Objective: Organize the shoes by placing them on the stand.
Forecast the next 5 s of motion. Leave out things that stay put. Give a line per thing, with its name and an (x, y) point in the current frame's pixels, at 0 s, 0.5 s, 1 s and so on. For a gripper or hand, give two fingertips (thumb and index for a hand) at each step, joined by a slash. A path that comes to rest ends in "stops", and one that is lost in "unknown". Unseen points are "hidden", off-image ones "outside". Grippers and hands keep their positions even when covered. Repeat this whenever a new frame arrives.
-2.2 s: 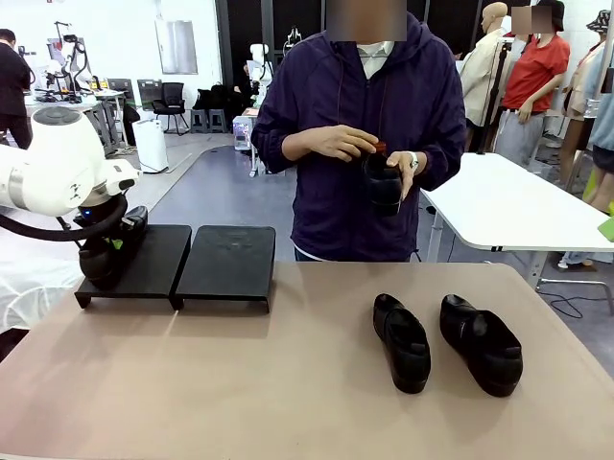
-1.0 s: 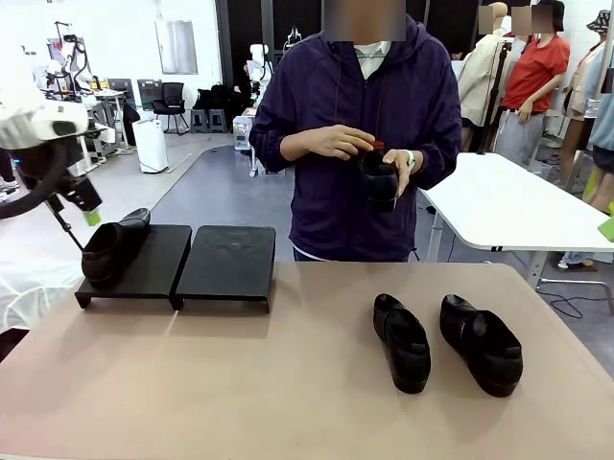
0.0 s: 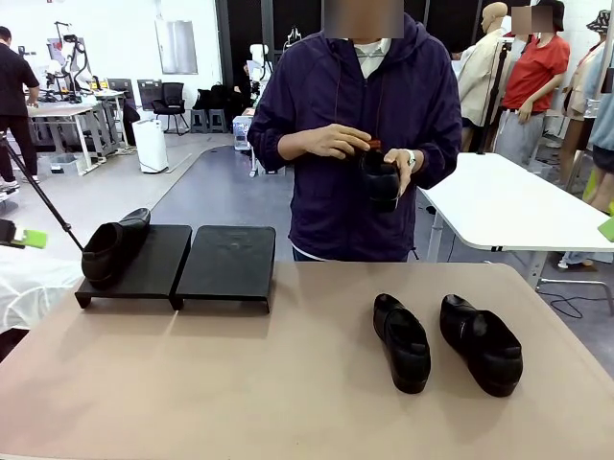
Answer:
black leather shoe: (380, 180) (374, 178) (369, 177) (365, 180) (403, 206) (488, 263) (542, 320) (547, 338) (548, 343) stops
red wooden shoe brush: (362, 145) (354, 143) (334, 130) (327, 131) (333, 138) (345, 150) (348, 162) (349, 168) (345, 166) (339, 163) (333, 159)
hand on the left: (358, 140)/(371, 137) (350, 140)/(363, 137) (329, 130)/(347, 131) (321, 133)/(339, 134) (325, 140)/(344, 142) (336, 151)/(356, 156) (339, 164)/(359, 170) (339, 170)/(359, 177) (335, 169)/(355, 175) (330, 166)/(350, 171) (324, 163)/(343, 166)
hand on the right: (385, 159)/(399, 195) (379, 159)/(393, 195) (373, 157)/(388, 192) (371, 160)/(384, 195) (414, 188)/(430, 218) (511, 250)/(531, 270) (573, 312)/(594, 332) (573, 330)/(593, 348) (551, 299)/(564, 318) (524, 257)/(528, 278) (476, 228)/(476, 248)
robot's right gripper: outside/(605, 236) outside/(605, 236) outside/(605, 236) outside/(590, 239) (567, 222)/(517, 233) (592, 218)/(541, 230) outside outside outside outside outside

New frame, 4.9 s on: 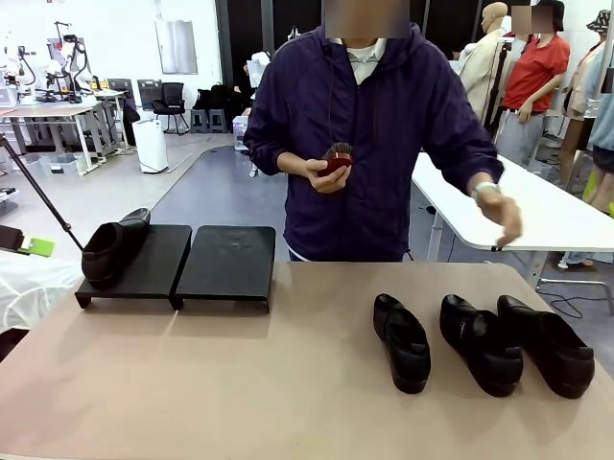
black leather shoe with strap: (403, 343) (403, 343) (403, 343) (403, 343) (403, 343) (403, 343) (403, 343) (401, 343) (403, 329) (432, 303) (441, 306)
red wooden shoe brush: (335, 161) (323, 153) (321, 148) (319, 148) (323, 154) (341, 156) (356, 156) (338, 201) hidden hidden hidden
hand on the left: (326, 164)/(345, 168) (316, 157)/(334, 160) (315, 151)/(333, 152) (312, 151)/(330, 152) (316, 158)/(334, 160) (335, 155)/(352, 161) (351, 153)/(368, 162) (337, 196)/(344, 210) (300, 250)/(296, 261) (286, 259)/(278, 269) (292, 260)/(285, 270)
hand on the right: (502, 222)/(499, 245) (375, 250)/(385, 257) (394, 249)/(403, 259) outside outside outside outside outside outside outside outside
robot's right gripper: outside outside/(589, 199) (441, 253)/(401, 266) (399, 278)/(360, 289) (403, 316)/(360, 322) (409, 348)/(365, 353) (399, 349)/(368, 352) (390, 350)/(381, 351) (396, 337)/(394, 337) (429, 294)/(427, 295) (431, 307)/(429, 307)

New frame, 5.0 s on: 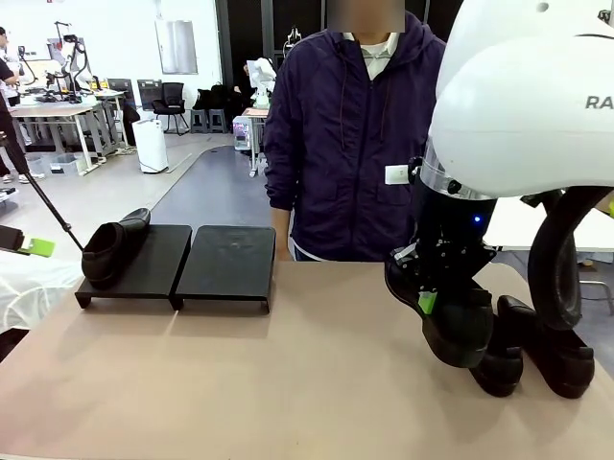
black leather shoe with strap: (441, 306) (417, 310) (372, 332) (327, 354) (281, 377) stops
robot's right gripper: (431, 307)/(429, 307) (404, 310)/(402, 310) (274, 366)/(272, 366) (280, 372)/(278, 372) (263, 386)/(261, 386) (264, 383)/(252, 384) (272, 366)/(235, 367) (326, 309)/(263, 303) (549, 269)/(508, 262) (609, 264)/(564, 260) outside/(575, 250)

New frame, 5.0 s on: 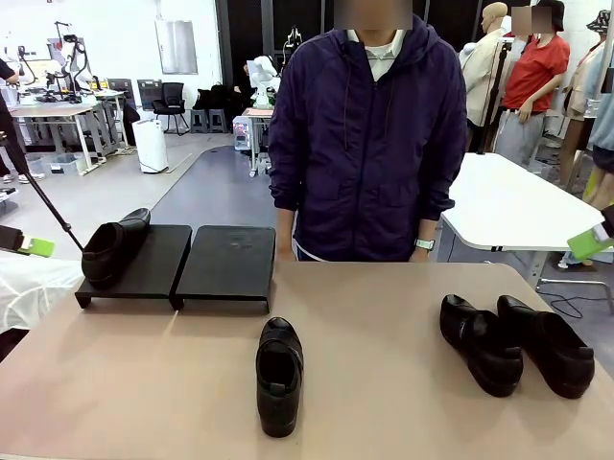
black leather shoe with strap: (279, 377) (279, 377) (279, 377) (279, 377) (279, 377) (279, 377) (279, 377) (279, 377) (279, 377) (281, 372) (273, 337)
robot's left gripper: (50, 250)/(31, 247) (50, 250)/(31, 247) (77, 240)/(51, 246) (266, 336)/(222, 350) (280, 338)/(236, 352) (281, 356)/(236, 367) (281, 367)/(234, 377) (277, 370)/(239, 376) (265, 375)/(250, 377) (263, 372)/(261, 372) (255, 335)/(253, 335)

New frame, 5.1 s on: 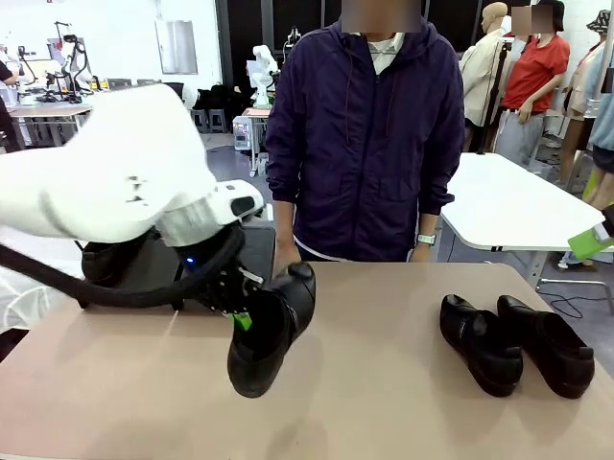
black leather shoe with strap: (272, 329) (229, 296) (187, 264) (151, 235) (146, 224) (148, 226) (153, 232) (154, 240) (151, 249) stops
robot's left gripper: (249, 326)/(247, 326) (235, 316)/(233, 316) (215, 294)/(214, 294) (114, 238)/(112, 239) (123, 228)/(122, 228) (126, 228)/(125, 228) (132, 235)/(131, 235) (135, 244)/(134, 244) (136, 246)/(129, 248) (143, 235)/(119, 240) (111, 213)/(81, 220)

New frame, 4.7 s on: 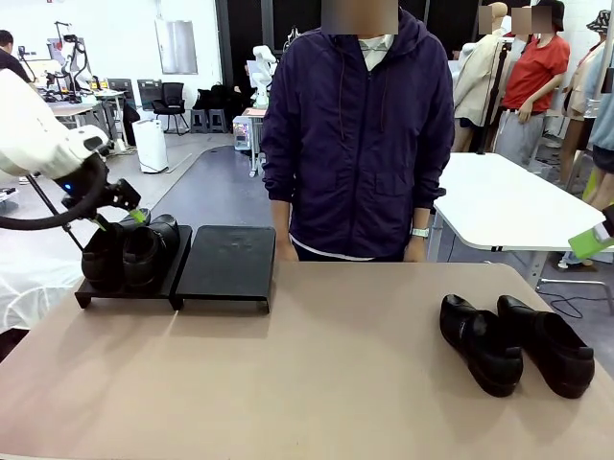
robot's left gripper: (139, 221)/(109, 227) (65, 221)/(43, 232) (29, 283)/(16, 294) (30, 279)/(17, 290) stops
robot's right gripper: outside/(576, 249) outside/(576, 249) outside/(576, 249) outside/(576, 249) outside/(576, 249) (595, 263)/(545, 267) outside/(562, 279) (610, 259)/(556, 285) (548, 305)/(500, 310) (529, 340)/(483, 341) (539, 342)/(492, 338)

